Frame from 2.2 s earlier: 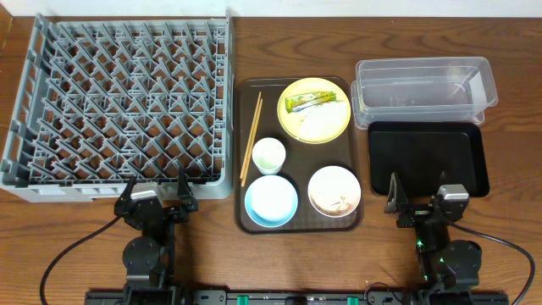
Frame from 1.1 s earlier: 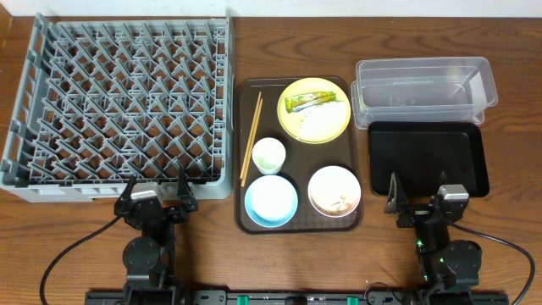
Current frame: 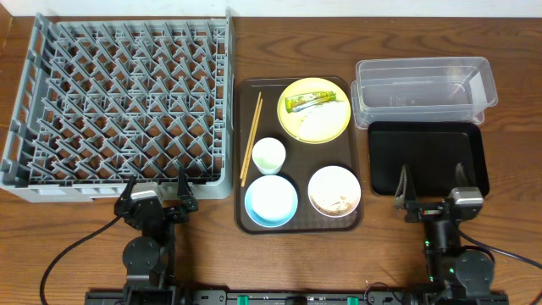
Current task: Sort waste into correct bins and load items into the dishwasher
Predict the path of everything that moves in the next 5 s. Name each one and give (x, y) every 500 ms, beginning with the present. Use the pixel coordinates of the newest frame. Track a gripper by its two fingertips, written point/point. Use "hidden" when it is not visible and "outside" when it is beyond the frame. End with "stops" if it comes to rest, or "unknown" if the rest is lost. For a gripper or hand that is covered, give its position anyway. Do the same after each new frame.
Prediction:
yellow-green snack wrapper: (310, 101) (310, 101) (310, 101) (310, 101) (310, 101) (310, 101) (308, 104) (306, 107) (366, 70) (409, 85) (407, 87)
crumpled white napkin: (322, 120) (322, 120) (322, 120) (322, 120) (322, 120) (321, 120) (318, 117) (315, 114) (373, 82) (411, 102) (402, 106)
robot's right gripper: (406, 166)/(455, 165) (398, 130)/(451, 118) (372, 81)/(416, 65) (321, 87)/(354, 67) (300, 83)/(334, 83) (282, 99)/(316, 113) (301, 110)/(305, 112) (313, 103)/(313, 103) (414, 59)/(417, 62) (416, 90)/(420, 98) (403, 65)/(430, 90)

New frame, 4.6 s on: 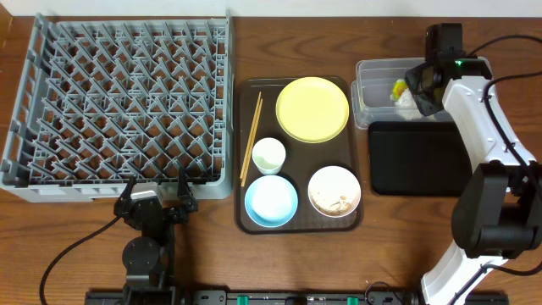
robot's right gripper: (413, 85)/(422, 105) (402, 53)/(434, 76) (338, 113)/(378, 116) (316, 174)/(352, 168) (333, 185)/(365, 179) (339, 179)/(365, 174) (316, 188)/(342, 178) (308, 209)/(331, 193) (314, 217)/(332, 204) (317, 222)/(328, 212) (320, 217)/(329, 210)

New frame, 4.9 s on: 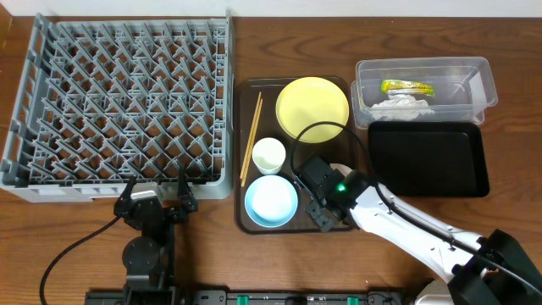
pale pink bowl: (335, 189) (338, 190) (338, 185) (357, 165) (391, 150) (406, 149) (419, 139) (429, 142) (436, 145) (437, 142) (437, 139)
rice food scraps: hidden hidden hidden hidden (393, 158) (411, 158) (420, 169) (426, 173) (430, 174) stops
robot's right gripper: (319, 215)/(328, 208) (322, 213)/(323, 212) (323, 211)/(323, 211) (322, 168)/(322, 168) (374, 152)/(374, 152) (398, 146)/(398, 146) (421, 138)/(421, 138) (441, 136)/(441, 136) (443, 138)/(443, 138) (448, 132)/(448, 132) (447, 133)/(447, 133)

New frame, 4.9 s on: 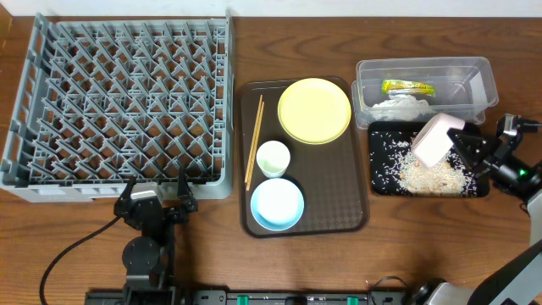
pale pink bowl: (437, 140) (438, 138) (427, 133) (366, 118) (336, 137) (332, 158) (333, 166) (332, 170) stops
robot's right gripper: (448, 132)/(448, 132) (450, 129)/(450, 129) (448, 124)/(448, 124) (372, 105)/(372, 105) (323, 128)/(323, 128) (326, 143)/(326, 143) (311, 167)/(311, 167) (304, 177)/(311, 175) (287, 145)/(298, 142) (279, 143)/(297, 138) (282, 157)/(292, 154)

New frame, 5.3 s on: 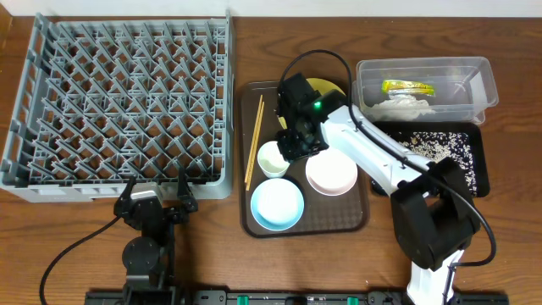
white cup: (274, 158) (274, 160) (293, 117) (303, 89) (298, 88) (291, 91) (275, 102) (259, 114) (253, 120) stops
robot's left gripper: (130, 171)/(175, 165) (131, 171)/(176, 165) (140, 156)/(181, 148) (197, 102)/(226, 96) (239, 130)/(245, 103) (252, 129)/(256, 121) stops
robot's right gripper: (281, 158)/(290, 155) (284, 157)/(284, 157) (328, 97)/(328, 97) (317, 85)/(317, 85) (310, 85)/(310, 85) (298, 85)/(298, 85) (283, 97)/(283, 97) (259, 111)/(259, 111) (258, 115)/(258, 115) (259, 121)/(259, 121) (260, 121)/(260, 120)

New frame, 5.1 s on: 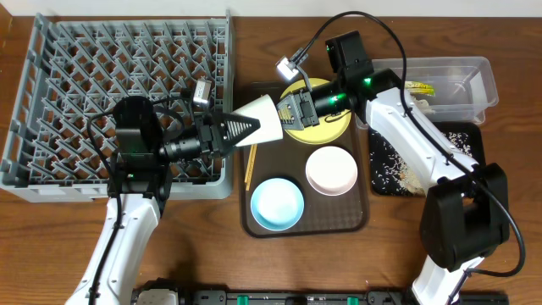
white cup: (257, 121) (246, 111) (214, 127) (189, 146) (199, 163) (204, 167) stops
robot's left gripper: (253, 127)/(255, 122) (239, 116)/(243, 111) (200, 134)/(214, 119) (169, 149)/(195, 137) (180, 160)/(205, 151) (177, 159)/(210, 148) (160, 126)/(198, 112) (135, 131)/(172, 112) (159, 138)/(194, 123) (222, 153)/(258, 150) (269, 164)/(300, 165)
robot's right gripper: (260, 122)/(260, 119) (289, 97)/(296, 96) (300, 91)/(313, 92) (296, 105)/(322, 103) (334, 77)/(374, 68) (333, 84)/(374, 76) (288, 132)/(314, 120) (278, 188)/(290, 179) (276, 170)/(290, 161) (318, 97)/(342, 93) (358, 79)/(387, 81)

